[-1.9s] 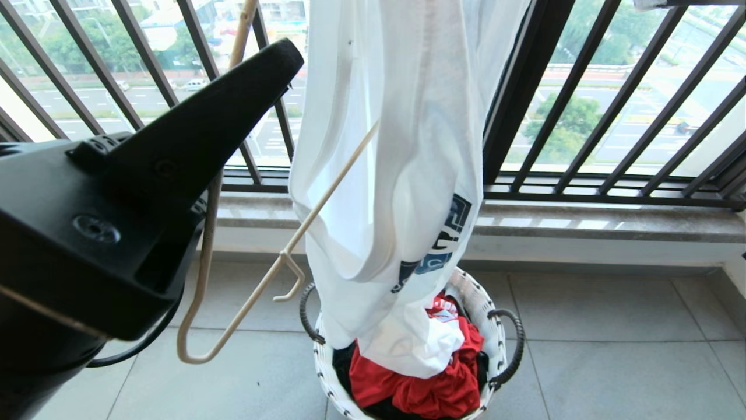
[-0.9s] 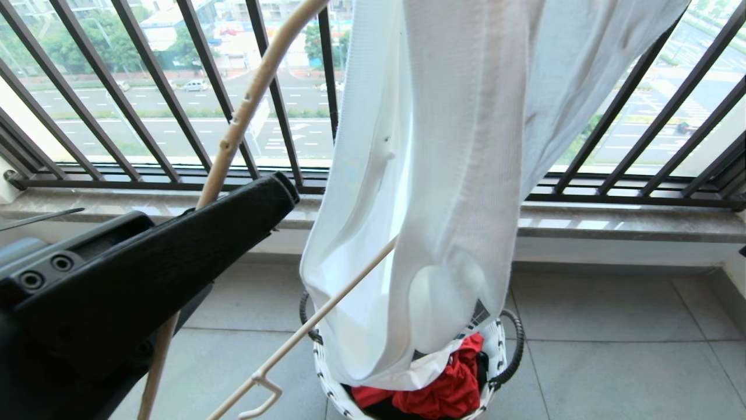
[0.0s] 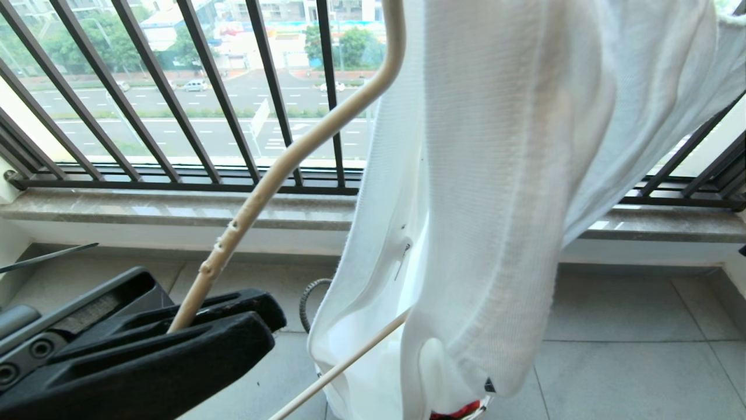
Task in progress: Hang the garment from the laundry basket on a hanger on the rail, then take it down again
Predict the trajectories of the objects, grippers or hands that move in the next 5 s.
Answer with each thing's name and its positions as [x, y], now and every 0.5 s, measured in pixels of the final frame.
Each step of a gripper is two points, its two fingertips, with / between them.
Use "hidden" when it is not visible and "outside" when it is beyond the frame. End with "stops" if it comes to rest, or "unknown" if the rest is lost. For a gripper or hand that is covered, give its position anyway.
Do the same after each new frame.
white printed T-shirt: [495, 192] [510, 227] [484, 251] [492, 251] [525, 251] [550, 253] [552, 257] [529, 248] [525, 223] [533, 192] [538, 179]
beige clothes hanger: [406, 233] [437, 248] [449, 233] [462, 233] [478, 233] [504, 241] [513, 234] [481, 201] [474, 157] [472, 114] [476, 89]
robot's left gripper: [256, 336]/[242, 357] [283, 393]/[271, 418] [286, 386]/[274, 411] [241, 351]/[220, 378] [164, 279]/[133, 301] [231, 281]/[224, 291] [214, 190]/[208, 194] [137, 116]/[130, 116] outside [138, 137]/[136, 134] [308, 203]/[309, 201]
robot's right gripper: outside [688, 351]/[537, 74] [555, 347]/[476, 126] [517, 289]/[474, 163] [522, 203]/[515, 186] [578, 182]/[569, 165] [567, 204]/[561, 189] [525, 202]/[522, 192] [514, 151]/[514, 144] [528, 63]/[530, 60] [532, 50]/[535, 47]

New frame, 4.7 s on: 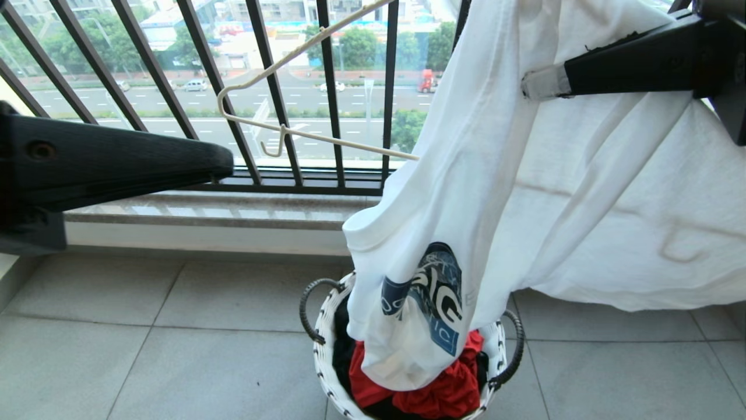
white printed T-shirt: [536, 181] [539, 178] [542, 175] [545, 175] [552, 177] [540, 182] [524, 188] [511, 191] [484, 218] [443, 250] [398, 244]
beige clothes hanger: [472, 99] [478, 84] [485, 71] [491, 75] [499, 70] [511, 92] [523, 114] [537, 125] [506, 161] [445, 205] [405, 205]
robot's left gripper: [227, 159]/[228, 156] [327, 220]/[329, 218] [333, 214]/[371, 193] [345, 238]/[400, 216] [336, 230]/[399, 213] [343, 218]/[372, 210] [311, 171]/[314, 170] [283, 151]/[285, 149] [261, 135]/[263, 133] [248, 125]/[250, 123] [242, 115]/[245, 113]
robot's right gripper: [528, 78]/[531, 75] [540, 48]/[542, 45] [577, 34]/[578, 31] [577, 37]/[577, 34] [602, 31]/[600, 28] [619, 39]/[617, 35] [617, 86]/[616, 81] [625, 107]/[624, 102] [577, 175]/[577, 168] [455, 205]/[458, 200] [435, 201]/[439, 197]

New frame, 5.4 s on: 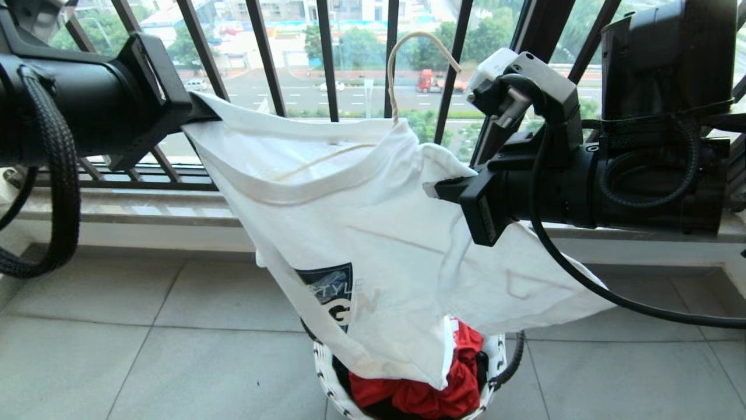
white printed T-shirt: [385, 239] [382, 239] [410, 254] [420, 257] [422, 255] [424, 254] [424, 251] [421, 248] [415, 246] [412, 248] [405, 258]
beige clothes hanger: [396, 196] [402, 209] [419, 215] [422, 209] [425, 201] [428, 197] [429, 195] [427, 196] [424, 197] [420, 202] [413, 218]
robot's left gripper: [231, 110]/[234, 108] [261, 82]/[264, 80] [350, 109]/[353, 107] [385, 108]/[389, 107] [412, 102]/[417, 101] [412, 116]/[418, 113] [351, 135]/[420, 123] [274, 124]/[367, 131] [212, 82]/[296, 88] [210, 98]/[213, 99] [253, 114]/[254, 116]
robot's right gripper: [430, 186]/[433, 182] [427, 201]/[430, 198] [430, 202]/[434, 200] [428, 199]/[432, 197] [424, 201]/[428, 198] [427, 190]/[431, 187] [429, 188]/[433, 186] [428, 190]/[432, 188] [428, 191]/[432, 189] [425, 196]/[429, 194] [427, 220]/[429, 217]

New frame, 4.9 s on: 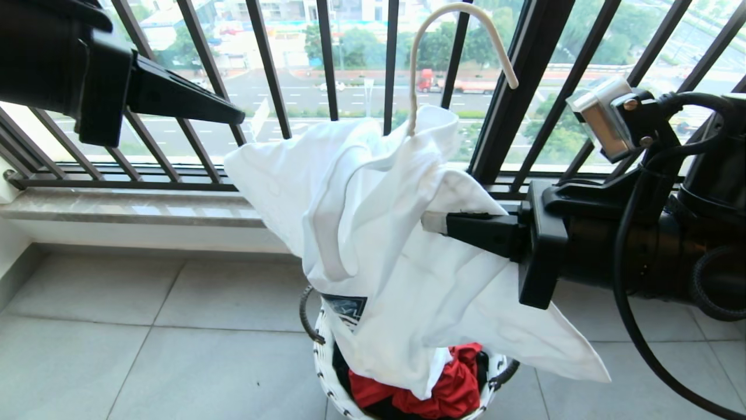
white printed T-shirt: [406, 257] [398, 269] [394, 278] [394, 279] [394, 280] [398, 279] [403, 280] [399, 283] [395, 286] [390, 289] [385, 291]
beige clothes hanger: [414, 216] [411, 234] [408, 250] [406, 252] [406, 252] [409, 251] [411, 252] [412, 254] [412, 255] [412, 257] [406, 260]
robot's left gripper: [244, 111]/[245, 113] [246, 137]/[247, 139] [217, 167]/[216, 174] [276, 156]/[277, 204] [324, 158]/[320, 220] [343, 183]/[339, 247] [362, 198]/[359, 259] [362, 223]/[361, 232] [365, 229]/[365, 234] [372, 224]/[371, 230] [366, 225]/[365, 231]
robot's right gripper: [426, 218]/[428, 214] [437, 241]/[438, 237] [436, 264]/[436, 259] [433, 264]/[433, 259] [431, 264]/[431, 260] [435, 261]/[435, 257] [436, 259]/[436, 254] [437, 256]/[437, 252] [438, 255]/[438, 251] [437, 269]/[436, 240] [434, 269]/[438, 224]

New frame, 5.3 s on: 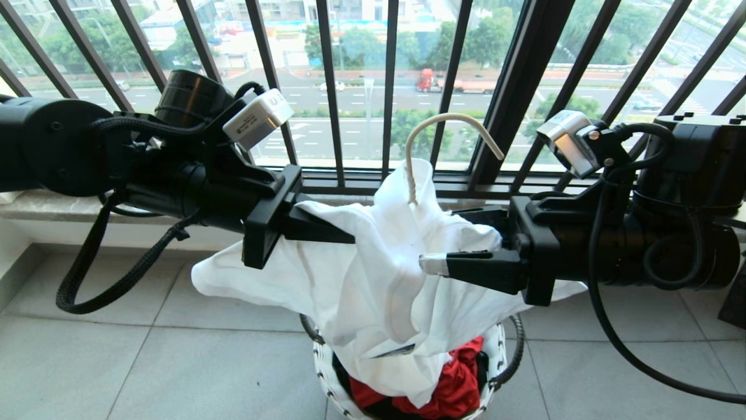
white printed T-shirt: [382, 292] [377, 293] [363, 292] [336, 289] [304, 283] [253, 289] [226, 287] [205, 283] [208, 267] [212, 252] [196, 264]
beige clothes hanger: [402, 261] [390, 262] [368, 259] [336, 255] [298, 248] [247, 248] [219, 245] [197, 239] [200, 218] [204, 197] [192, 210]
robot's left gripper: [365, 230]/[364, 235] [352, 234]/[351, 239] [330, 238]/[329, 243] [303, 230]/[301, 234] [258, 219]/[256, 223] [189, 226]/[186, 231] [145, 227]/[143, 232] [146, 206]/[145, 209] [177, 160]/[178, 161] [182, 138]/[185, 138] [161, 143]/[163, 143]
robot's right gripper: [422, 263]/[433, 219] [409, 252]/[430, 212] [406, 231]/[435, 194] [435, 233]/[463, 193] [483, 214]/[503, 202] [503, 194]/[504, 194] [503, 197]/[504, 196] [496, 203]/[497, 203] [491, 204]/[492, 204] [495, 200]/[496, 199] [507, 190]/[508, 190]

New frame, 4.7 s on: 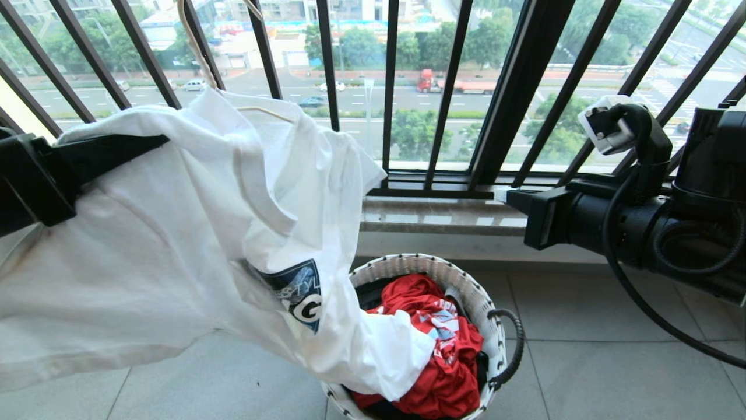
white printed T-shirt: [198, 257] [209, 268] [220, 274] [195, 280] [190, 275] [192, 265] [190, 263] [188, 262] [185, 260] [178, 256] [173, 252]
beige clothes hanger: [192, 198] [209, 223] [228, 249] [208, 259] [211, 260] [220, 261] [217, 256] [216, 254] [216, 255] [212, 253] [207, 250]
robot's left gripper: [163, 132]/[165, 132] [164, 149]/[166, 149] [142, 144]/[143, 144] [124, 137]/[125, 138] [122, 133]/[123, 133] [118, 116]/[118, 116] [120, 115]/[120, 115] [120, 114]/[119, 114] [111, 110]/[110, 110] [93, 100]/[92, 100] [82, 91]/[80, 91]
robot's right gripper: [500, 193]/[501, 193] [509, 190]/[510, 190] [517, 184]/[518, 184] [520, 180]/[521, 180] [514, 184]/[516, 184] [454, 239]/[455, 239] [402, 271]/[429, 273] [344, 243]/[393, 265] [327, 237]/[379, 266] [311, 219]/[363, 252] [300, 210]/[351, 243]

